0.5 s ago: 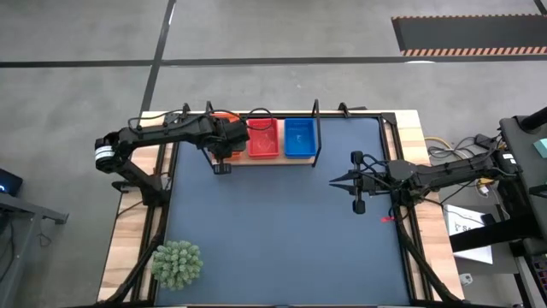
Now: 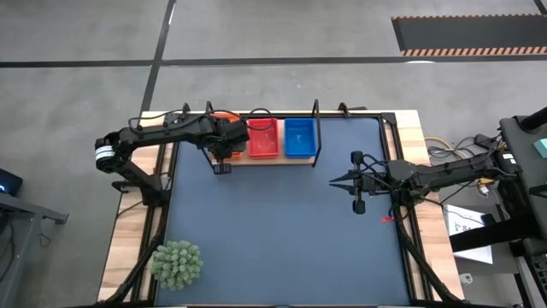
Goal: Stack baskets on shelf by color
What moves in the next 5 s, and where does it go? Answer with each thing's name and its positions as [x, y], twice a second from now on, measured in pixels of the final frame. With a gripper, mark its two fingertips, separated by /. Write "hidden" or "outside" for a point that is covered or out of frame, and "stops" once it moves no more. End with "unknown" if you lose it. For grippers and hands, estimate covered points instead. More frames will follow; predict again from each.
robot's left gripper: [229, 150]/[229, 150] [229, 150]/[229, 150] [229, 149]/[229, 150] [229, 147]/[229, 153] [230, 149]/[230, 154] [256, 149]/[256, 155] [272, 164]/[273, 167] [271, 200]/[271, 200] [245, 185]/[245, 185] [224, 175]/[224, 175] [215, 176]/[215, 176]
robot's right gripper: [329, 183]/[329, 182] [329, 183]/[329, 182] [329, 183]/[329, 182] [329, 183]/[329, 182] [329, 183]/[329, 182] [329, 183]/[329, 182] [329, 184]/[329, 183] [332, 184]/[332, 183] [342, 182]/[342, 181] [349, 181]/[349, 179] [353, 179]/[353, 178]

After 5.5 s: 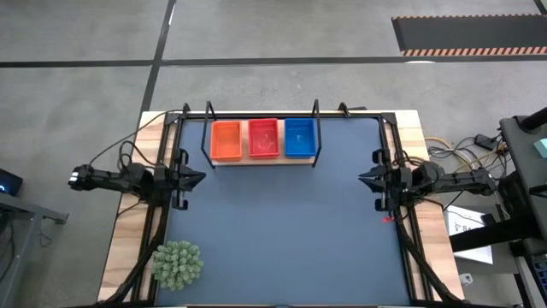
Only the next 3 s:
robot's left gripper: [206, 175]/[206, 175] [209, 177]/[209, 177] [212, 179]/[212, 179] [214, 180]/[214, 180] stops

